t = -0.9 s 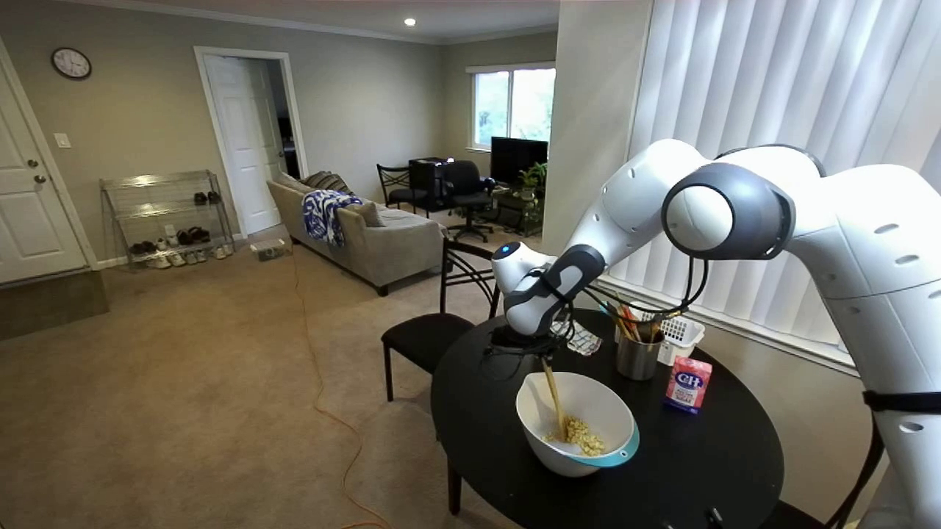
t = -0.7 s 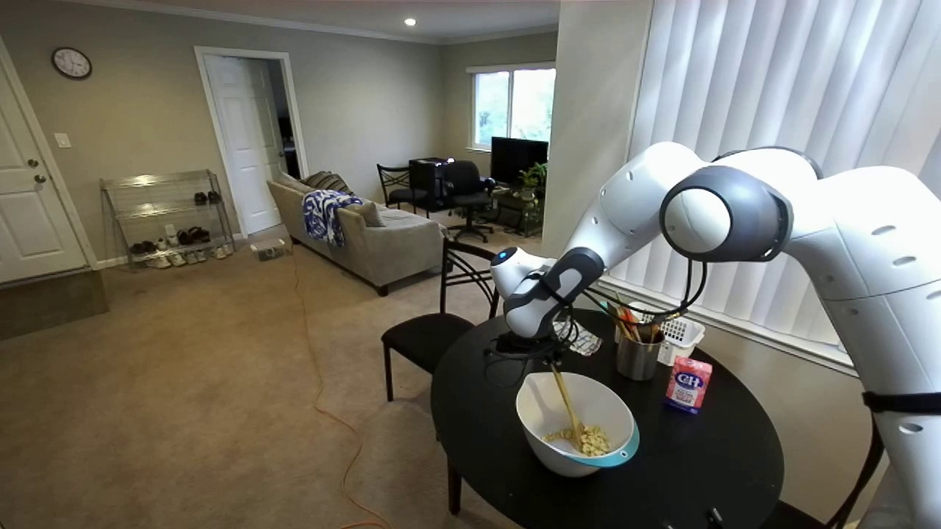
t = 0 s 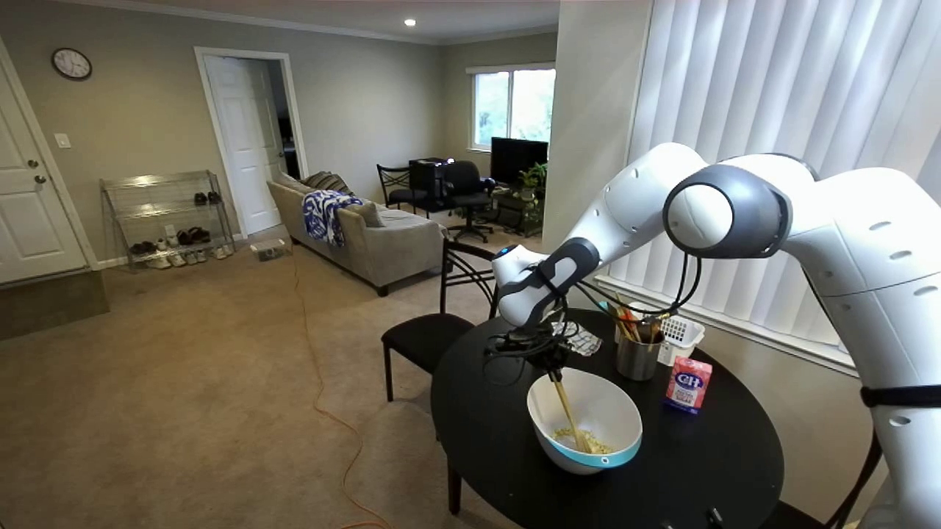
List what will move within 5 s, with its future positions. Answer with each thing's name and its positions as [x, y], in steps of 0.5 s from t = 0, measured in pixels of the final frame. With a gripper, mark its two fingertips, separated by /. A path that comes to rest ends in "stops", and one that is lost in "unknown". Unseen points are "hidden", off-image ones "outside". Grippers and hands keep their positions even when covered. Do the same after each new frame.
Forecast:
wooden spoon: [572, 416] [550, 410] [548, 404] [554, 401] [566, 399] [578, 407] [570, 406] [557, 403] [544, 400] [551, 395] [562, 394]
gripper: [560, 378]/[556, 378] [546, 372]/[542, 372] [547, 367]/[543, 367] [549, 361]/[545, 360] [561, 360]/[557, 359] [569, 365]/[566, 365] [554, 367]/[551, 366] [543, 362]/[539, 361] [542, 358]/[539, 356] [547, 352]/[543, 351] [549, 350]/[546, 350]

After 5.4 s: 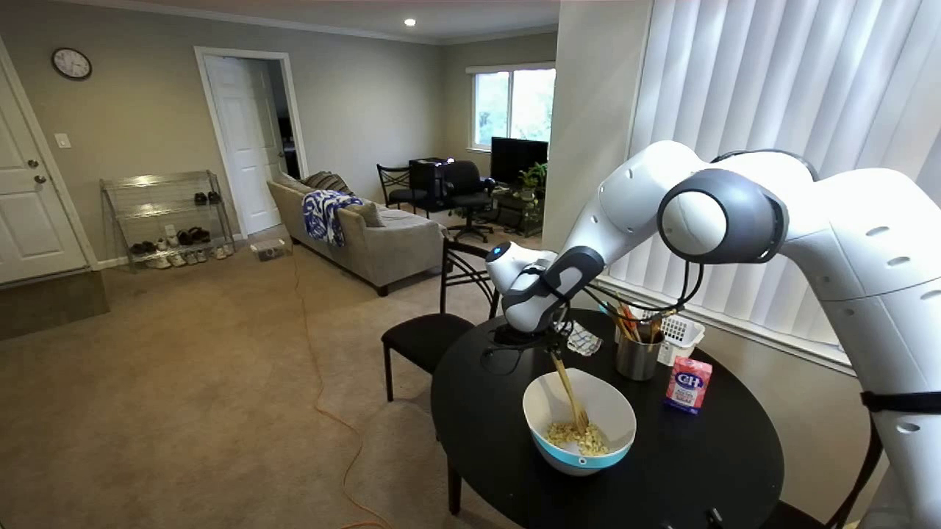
wooden spoon: [570, 395] [572, 408] [560, 411] [550, 407] [558, 405] [565, 403] [573, 406] [581, 411] stops
gripper: [560, 356]/[556, 356] [567, 375]/[563, 375] [554, 375]/[550, 374] [546, 364]/[542, 363] [550, 361]/[546, 360] [559, 362]/[555, 361] [567, 365]/[563, 364] [576, 380]/[572, 379] [572, 397]/[568, 395] [575, 406]/[571, 404] [578, 407]/[574, 405]

